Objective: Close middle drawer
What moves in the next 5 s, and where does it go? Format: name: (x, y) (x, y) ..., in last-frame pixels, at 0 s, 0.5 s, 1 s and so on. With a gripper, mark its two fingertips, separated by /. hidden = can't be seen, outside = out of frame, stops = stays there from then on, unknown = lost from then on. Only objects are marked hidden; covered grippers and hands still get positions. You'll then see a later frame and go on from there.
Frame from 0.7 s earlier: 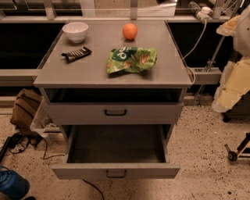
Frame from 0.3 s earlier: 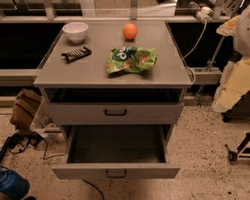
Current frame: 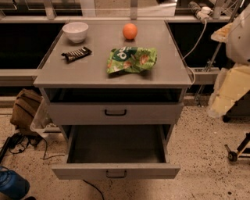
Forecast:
robot gripper: (212, 37)/(212, 114) (191, 73)/(191, 142) (182, 97)/(181, 161) (181, 114)/(178, 176) (180, 128)/(175, 186) (180, 140)/(173, 193) (179, 153)/(170, 198) (177, 166)/(172, 198) (171, 169)/(169, 198) (162, 171)/(163, 198) (150, 172)/(155, 198)

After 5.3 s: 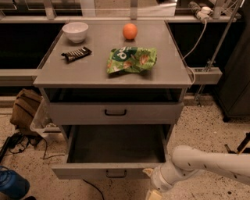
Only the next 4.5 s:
gray drawer with black handle: (116, 152) (116, 145) (117, 135) (117, 134) (117, 133) (117, 127) stops
robot gripper: (143, 171)/(149, 198) (137, 164)/(143, 198) (135, 157)/(139, 196) (134, 152)/(138, 190) (134, 145)/(137, 180) (136, 138)/(137, 173) (139, 140)/(139, 175) (159, 144)/(151, 182) (189, 148)/(172, 189) (210, 147)/(188, 190)

